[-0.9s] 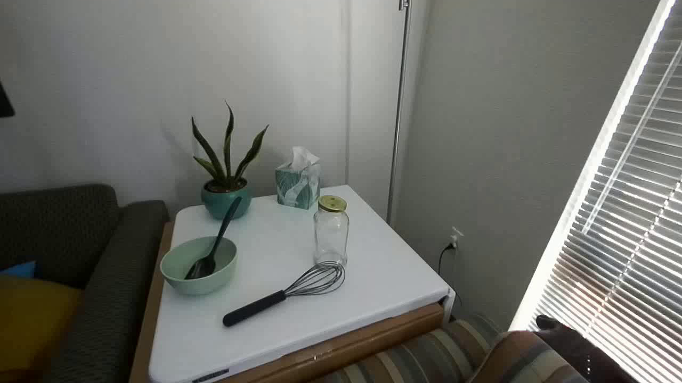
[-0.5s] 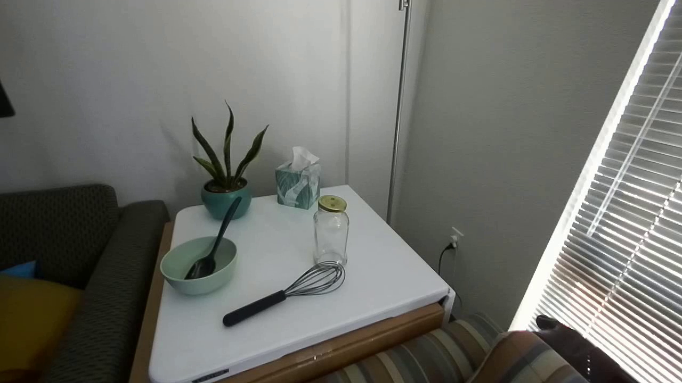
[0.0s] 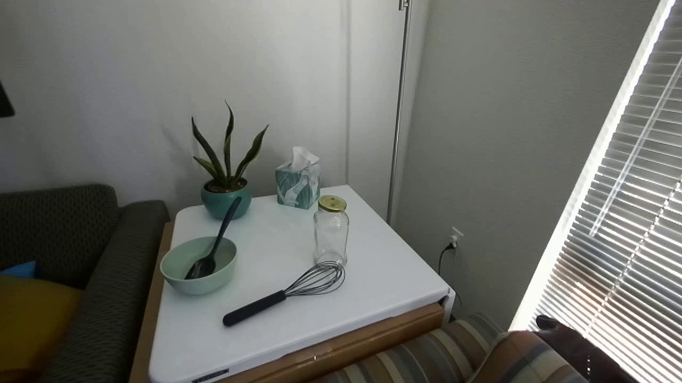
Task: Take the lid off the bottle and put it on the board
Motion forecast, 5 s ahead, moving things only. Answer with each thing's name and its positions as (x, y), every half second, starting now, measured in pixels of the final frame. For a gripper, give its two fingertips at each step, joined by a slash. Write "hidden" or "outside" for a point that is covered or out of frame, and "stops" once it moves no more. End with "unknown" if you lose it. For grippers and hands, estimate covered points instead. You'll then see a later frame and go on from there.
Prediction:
gripper: outside (90, 66)/(62, 56) (254, 118)/(210, 101) (281, 157)/(242, 140) (279, 161)/(239, 140) (311, 155)/(271, 139) (330, 175)/(293, 164) (349, 178)/(314, 165) (362, 192)/(328, 181) (355, 194)/(324, 181) (356, 199)/(324, 187)

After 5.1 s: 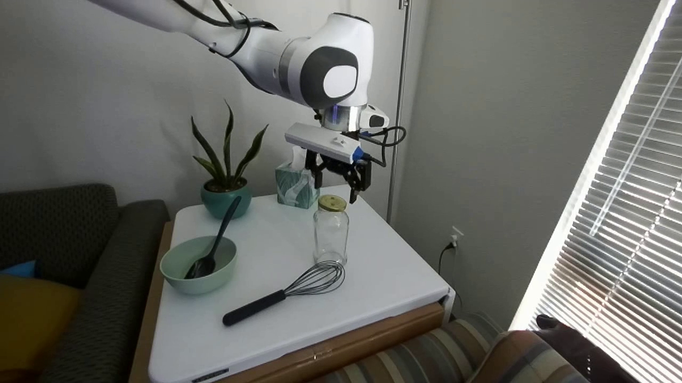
gold metal lid: (332, 203) (333, 203) (334, 202) (337, 198) (327, 196) (312, 195) (296, 194) (290, 207) (286, 223) (279, 235) (281, 239)
gripper: (352, 202)/(320, 189) (350, 212)/(318, 199) (346, 214)/(322, 203) (347, 212)/(323, 202) (349, 181)/(323, 178) (317, 165)/(292, 164) (307, 195)/(286, 196) (304, 215)/(286, 212) (298, 228)/(281, 223) (290, 242)/(274, 236) (294, 238)/(273, 229)

